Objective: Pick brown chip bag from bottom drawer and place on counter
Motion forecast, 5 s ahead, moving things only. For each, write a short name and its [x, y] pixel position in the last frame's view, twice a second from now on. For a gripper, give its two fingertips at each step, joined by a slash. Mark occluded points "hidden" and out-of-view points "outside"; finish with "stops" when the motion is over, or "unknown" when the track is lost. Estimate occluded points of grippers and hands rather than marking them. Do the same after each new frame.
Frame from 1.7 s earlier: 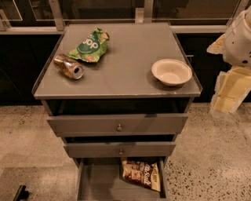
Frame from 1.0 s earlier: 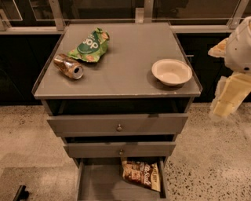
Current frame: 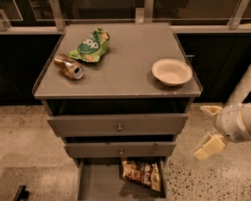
robot gripper: [200, 108]/[196, 158] [200, 113]/[194, 162] [193, 123]/[186, 166] [185, 131]/[177, 169] [181, 135]/[174, 173] [174, 142]/[167, 177] [168, 144]/[161, 178] [163, 146]/[157, 178] [159, 148]/[155, 180] [153, 149]/[149, 181] [147, 150]/[144, 183]

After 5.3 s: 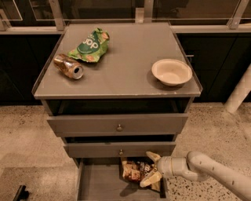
robot gripper: [146, 153]/[141, 185] [145, 155]/[138, 185] [143, 157]/[136, 186] [140, 158]/[132, 186] [139, 159]/[130, 186] [140, 160]/[130, 187] [140, 161]/[128, 187] [141, 162]/[128, 188] [141, 164]/[127, 189] [139, 166]/[129, 184] [138, 168]/[130, 181]

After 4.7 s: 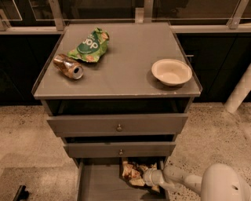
brown chip bag: [140, 175] [139, 175] [138, 175] [140, 177] [143, 179] [144, 178] [145, 177] [146, 176] [148, 173] [151, 169] [153, 167]
robot gripper: [139, 166]/[130, 182] [137, 168]/[130, 181] [135, 170]/[130, 181] [137, 171]/[133, 180] [142, 174]/[138, 181] [143, 173]/[140, 180] [145, 172]/[142, 179] [147, 171]/[144, 179] [152, 168]/[149, 179] [157, 165]/[155, 177] [160, 162]/[158, 174]

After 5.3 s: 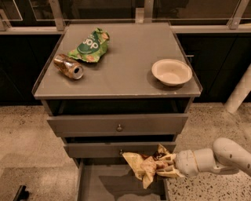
brown chip bag: [151, 166] [150, 161] [154, 150] [156, 145] [154, 148] [151, 136] [146, 119] [130, 106] [109, 94] [98, 81] [97, 72]
robot gripper: [158, 160]/[156, 173] [157, 154]/[155, 168] [162, 142]/[160, 158] [164, 137]/[163, 153] [162, 140]/[161, 156] [159, 128]/[158, 145] [156, 110]/[156, 130] [138, 95]/[140, 114] [115, 81]/[119, 99] [101, 66]/[106, 83] [97, 56]/[102, 73]

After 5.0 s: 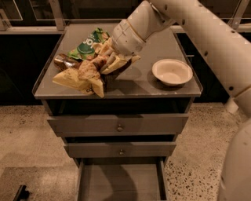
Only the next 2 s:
robot gripper: [97, 56]/[102, 73] [101, 57]/[105, 73] [100, 57]/[104, 73] [98, 53]/[108, 78] [92, 47]/[118, 89]

